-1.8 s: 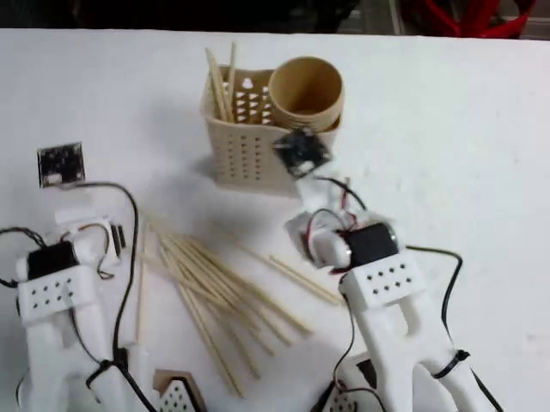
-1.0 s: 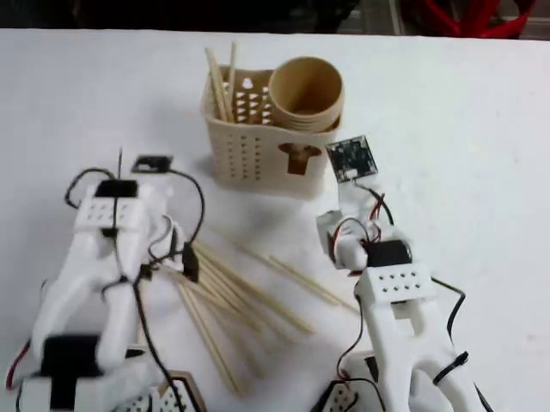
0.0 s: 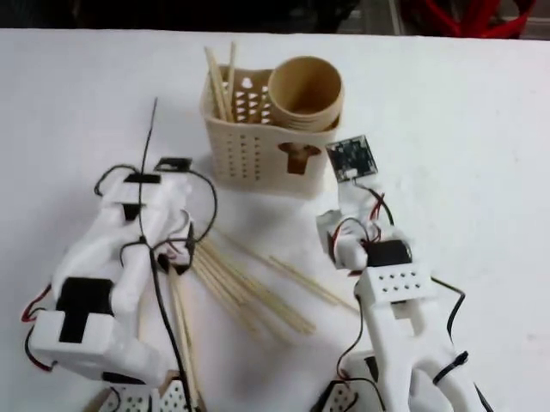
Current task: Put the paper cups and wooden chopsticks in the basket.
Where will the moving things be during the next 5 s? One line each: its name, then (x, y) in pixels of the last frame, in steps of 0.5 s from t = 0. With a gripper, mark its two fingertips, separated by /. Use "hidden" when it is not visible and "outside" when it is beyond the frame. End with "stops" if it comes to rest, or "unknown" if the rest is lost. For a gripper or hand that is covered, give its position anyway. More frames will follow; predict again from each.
wooden chopstick: (181, 326) (176, 308) (171, 290) (173, 269) (178, 232) (174, 173) (193, 92) (210, 63) (223, 94) (223, 99) (223, 101)
wooden chopstick: (179, 323) (170, 305) (161, 287) (160, 271) (163, 256) (154, 244) stops
wooden chopstick: (211, 279) (197, 272) (184, 266) (179, 255) (188, 240) (197, 231) (182, 228) stops
wooden chopstick: (206, 270) (212, 269) (218, 268) (221, 268) (220, 267) (220, 265) (223, 262) stops
left gripper: (167, 271)/(179, 273) (165, 261)/(176, 262) (163, 250)/(173, 252) (165, 231)/(175, 232) (166, 182)/(177, 183) (161, 113)/(173, 111) (175, 57)/(189, 55) (194, 9)/(213, 7) (215, 40)/(252, 38) (166, 73)/(202, 79) (138, 165)/(170, 169)

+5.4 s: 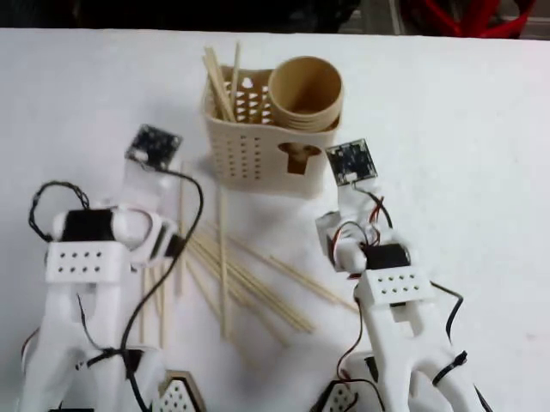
wooden chopstick: (151, 241) (151, 241) (151, 241) (152, 239) (162, 239) (168, 222) (151, 204) (119, 164) (98, 118) (137, 75) (201, 46)
wooden chopstick: (182, 228) (182, 228) (182, 228) (178, 227) (166, 229) (167, 216) (157, 198) (145, 182) (141, 196) (140, 209) hidden
wooden chopstick: (143, 288) (143, 288) (143, 288) (143, 288) (143, 287) (134, 286) stops
left gripper: (139, 247)/(170, 256) (146, 279)/(176, 290) (145, 280)/(176, 290) (144, 276)/(170, 283) (151, 270)/(162, 273) (151, 255)/(162, 258) (137, 230)/(147, 234) (109, 188)/(119, 191) (91, 132)/(102, 132) (128, 55)/(141, 53) (193, 8)/(208, 7)

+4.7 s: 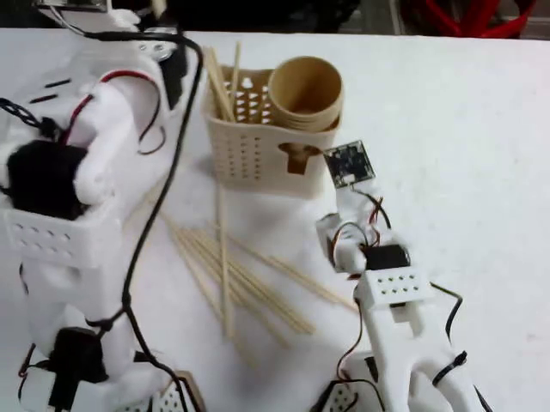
wooden chopstick: (168, 56) (223, 39) (243, 67) (249, 94) stops
wooden chopstick: (140, 209) hidden hidden hidden (140, 209) (140, 209) (140, 209) (140, 209) (140, 208) (138, 191) (129, 140)
left gripper: (155, 21)/(168, 17) (218, 0)/(234, 0) (234, 33)/(250, 33) (226, 45)/(251, 48) (172, 71)/(196, 74) (120, 137)/(143, 144) (113, 170)/(135, 180) (132, 177)/(151, 190) (143, 185)/(156, 193) (145, 178)/(153, 183) (133, 126)/(143, 129)

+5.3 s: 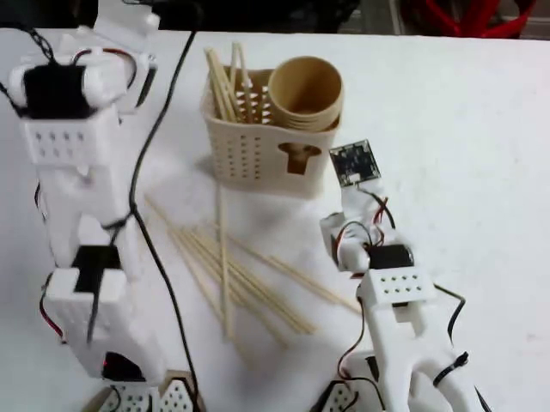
wooden chopstick: (123, 99) (185, 39) (234, 39) (254, 93) (257, 95) (260, 98) stops
left gripper: (125, 77)/(137, 79) (172, 0)/(186, 0) (223, 0)/(236, 0) (230, 26)/(260, 27) (126, 47)/(144, 44) (21, 69)/(27, 61) (0, 124)/(23, 116) (38, 198)/(71, 189) (70, 241)/(102, 235) (73, 263)/(105, 257) (75, 267)/(106, 262)
right gripper: (334, 233)/(356, 227) (334, 233)/(356, 227) (334, 233)/(356, 227) (334, 233)/(356, 227) (335, 229)/(357, 224) (337, 226)/(359, 220) (289, 226)/(311, 216) (244, 250)/(266, 235) (217, 267)/(239, 252) (211, 273)/(233, 257) (216, 271)/(226, 263)

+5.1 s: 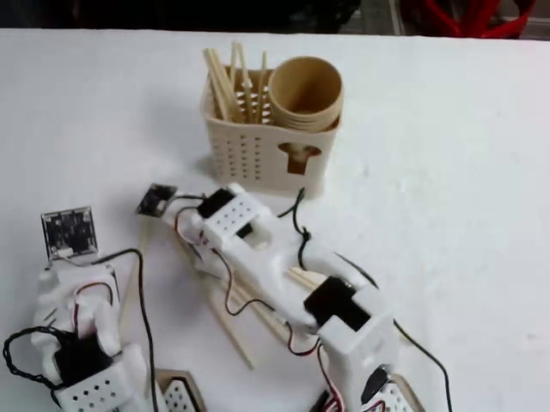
wooden chopstick: (260, 99) (260, 99) (260, 99) (260, 99) hidden hidden hidden (234, 96) stops
wooden chopstick: (219, 264) (213, 256) (222, 199) (199, 127) (202, 92) (205, 57) (225, 62) (220, 107) (222, 103) stops
right gripper: (217, 271)/(225, 264) (211, 257)/(218, 251) (227, 213)/(235, 206) (191, 130)/(203, 122) (188, 85)/(203, 79) (186, 39)/(203, 36) (222, 66)/(234, 64) (241, 96)/(272, 84) (274, 183)/(300, 171) (292, 273)/(315, 256) (297, 307)/(318, 290)

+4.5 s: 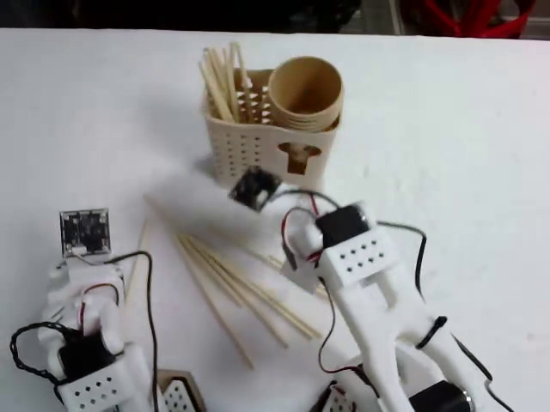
wooden chopstick: (273, 263) (273, 263) (272, 264) (264, 274) (262, 276) (262, 276) (261, 275) (264, 254) (265, 199) (252, 126) (229, 69)
wooden chopstick: (340, 300) (340, 300) (339, 302) (333, 308) (331, 310) (331, 310) (329, 310) (328, 294) (317, 245) (283, 177) (242, 105)
right gripper: (292, 273)/(315, 256) (297, 307)/(318, 290) (289, 304)/(309, 287) (287, 298)/(301, 287) (291, 301)/(302, 291) (297, 305)/(306, 296) (300, 307)/(309, 299) (297, 284)/(306, 276) (281, 221)/(293, 211) (243, 128)/(259, 117) (200, 47)/(222, 39)

